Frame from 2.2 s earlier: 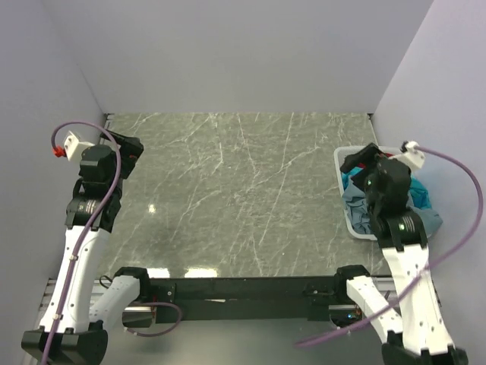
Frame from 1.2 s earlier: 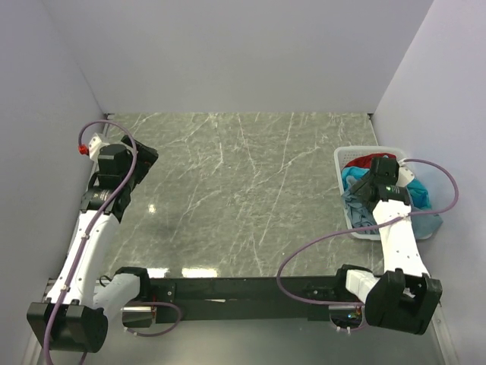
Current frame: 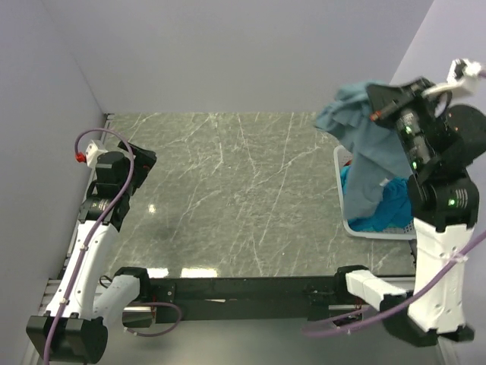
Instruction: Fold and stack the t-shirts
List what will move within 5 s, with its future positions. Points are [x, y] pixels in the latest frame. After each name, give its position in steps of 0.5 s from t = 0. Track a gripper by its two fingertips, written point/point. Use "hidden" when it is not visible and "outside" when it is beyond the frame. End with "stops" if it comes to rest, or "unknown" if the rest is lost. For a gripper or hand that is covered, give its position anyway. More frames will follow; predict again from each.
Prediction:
grey-blue t-shirt: [366, 148] [254, 121] [237, 147] [251, 174] [251, 174] [251, 174] [251, 174] [243, 177] [231, 181] [221, 184] [221, 184]
robot's left gripper: [138, 174]/[153, 152] [130, 183]/[144, 160] [119, 191]/[133, 167] [144, 188]/[160, 167] [170, 152]/[184, 137] [183, 146]/[186, 143] [180, 153]/[180, 153] [156, 173]/[156, 173] [132, 218]/[132, 218] [130, 221]/[130, 221] [129, 216]/[129, 216]
robot's right gripper: [368, 83]/[368, 83] [241, 61]/[241, 61] [280, 140]/[293, 146] [295, 167]/[315, 171] [294, 176]/[314, 180] [293, 178]/[313, 182] [295, 178]/[315, 182] [289, 185]/[307, 189] [283, 200]/[300, 206] [276, 198]/[290, 203] [277, 197]/[281, 198]

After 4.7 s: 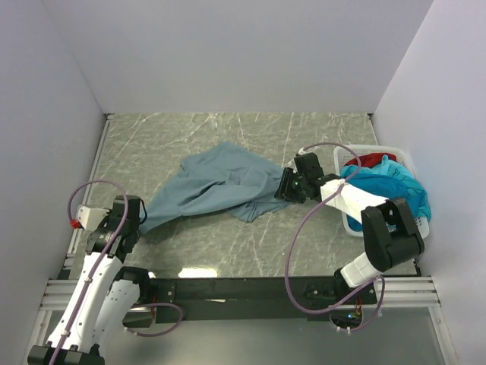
grey-blue t-shirt: [221, 184] [221, 184] [221, 184] [224, 184] [224, 184] [225, 219] [228, 233] [228, 230] [222, 214] [207, 196] [206, 220]
robot's left gripper: [129, 218]/[129, 218] [129, 214]/[129, 214] [128, 214]/[128, 214] [121, 197]/[121, 197] [82, 156]/[82, 156] [128, 191]/[128, 191] [134, 203]/[134, 203] [134, 203]/[134, 203] [108, 165]/[108, 165] [5, 139]/[5, 139] outside
robot's right gripper: [276, 196]/[285, 199] [279, 196]/[285, 198] [276, 203]/[282, 203] [287, 179]/[287, 179] [312, 152]/[312, 152] [298, 211]/[298, 211] [291, 215]/[304, 215] [293, 209]/[293, 209] [313, 157]/[313, 157] [388, 149]/[388, 149] [391, 136]/[391, 136]

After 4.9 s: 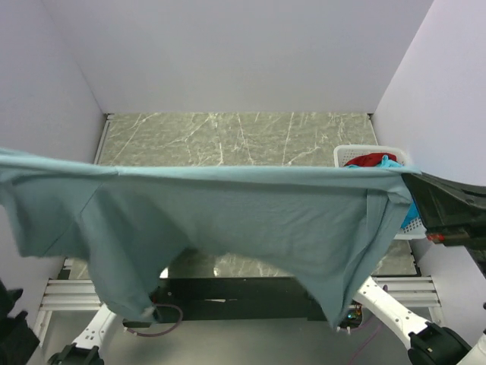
grey-blue t-shirt: [201, 224] [218, 207] [227, 196] [227, 195] [227, 195] [225, 192] [222, 185] stops
robot's left gripper: outside [129, 62]/[134, 59] [148, 127]/[170, 117] [164, 156]/[184, 145] [166, 166]/[185, 156] [159, 156]/[179, 145] [157, 144]/[176, 135] [161, 140]/[180, 130] [164, 191]/[184, 175] [176, 259]/[197, 240] [173, 271]/[185, 254]
robot's right gripper: [404, 160]/[404, 160] [319, 106]/[319, 106] [288, 126]/[306, 131] [273, 182]/[292, 185] [279, 185]/[297, 190] [280, 175]/[296, 181] [280, 160]/[295, 166] [285, 148]/[301, 154] [290, 174]/[309, 181] [297, 188]/[317, 195] [296, 190]/[315, 197]

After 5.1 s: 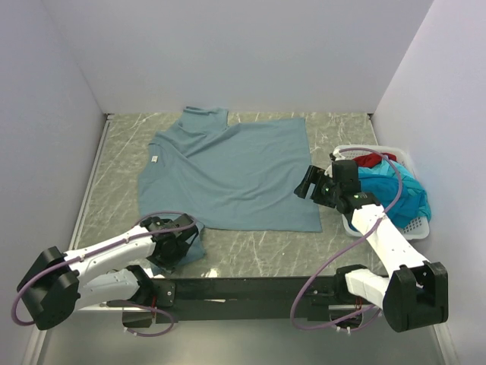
grey-blue t-shirt: [221, 182] [221, 182] [222, 181] [222, 180] [222, 182] [223, 185] [226, 188] [232, 177] [232, 170] stops
robot's left gripper: [174, 268]/[183, 255] [177, 257]/[177, 257] [174, 240]/[174, 240] [174, 233]/[174, 233] [173, 228]/[173, 228] [169, 241]/[169, 241] [168, 240]/[168, 240] [172, 197]/[172, 197] [178, 165]/[178, 165] [184, 149]/[184, 149] [178, 140]/[198, 128]
robot's right gripper: [295, 191]/[314, 197] [299, 198]/[317, 205] [301, 219]/[317, 230] [301, 223]/[316, 233] [306, 224]/[307, 225] [309, 237]/[309, 237] [312, 238]/[312, 238] [309, 211]/[309, 211] [312, 192]/[312, 192] [310, 182]/[310, 182] [303, 164]/[318, 173]

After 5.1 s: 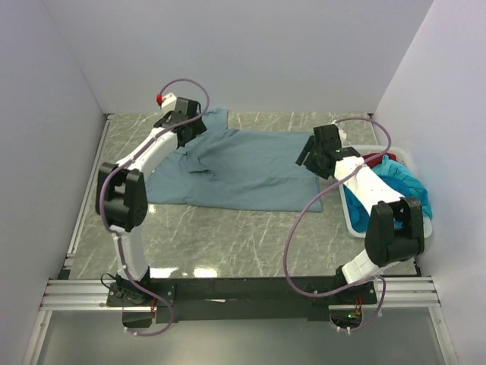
grey-blue t-shirt: [232, 167] [232, 167] [228, 176] [223, 185] stops
robot's left gripper: [176, 143]/[197, 131] [159, 192]/[177, 176] [152, 214]/[168, 195] [151, 227]/[165, 205] [180, 192]/[188, 182] [181, 199]/[189, 190] [182, 197]/[187, 193] [185, 185]/[185, 185] [190, 172]/[194, 169] [186, 135]/[206, 122] [173, 122]/[193, 113]
robot's right gripper: [300, 164]/[315, 172] [279, 193]/[295, 198] [279, 209]/[296, 215] [285, 214]/[302, 219] [283, 212]/[301, 217] [286, 212]/[303, 217] [285, 213]/[302, 218] [285, 213]/[303, 218] [288, 211]/[305, 216] [288, 185]/[306, 191] [289, 162]/[309, 169]

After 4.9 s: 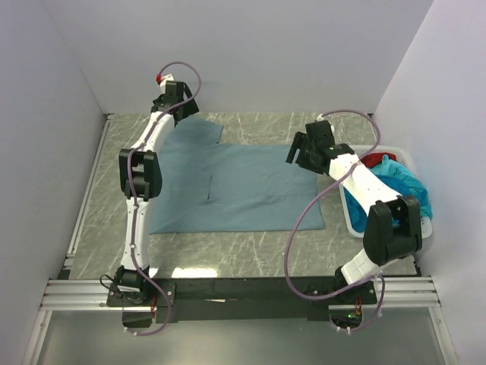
grey-blue t-shirt: [223, 185] [223, 185] [223, 186] [220, 196] [218, 201] stops
robot's left gripper: [173, 118]/[193, 109] [168, 136]/[189, 126] [166, 199]/[186, 185] [161, 224]/[178, 206] [158, 187]/[177, 169] [164, 122]/[184, 112] [166, 129]/[184, 124] [173, 130]/[179, 128] [174, 133]/[174, 133] [172, 119]/[172, 119] [177, 130]/[177, 130]
robot's right gripper: [289, 161]/[309, 167] [282, 180]/[302, 186] [279, 206]/[298, 211] [282, 228]/[300, 234] [283, 204]/[303, 210] [285, 180]/[306, 186] [287, 183]/[308, 188] [289, 184]/[309, 190] [291, 176]/[312, 183] [288, 145]/[305, 151] [294, 154]/[306, 158]

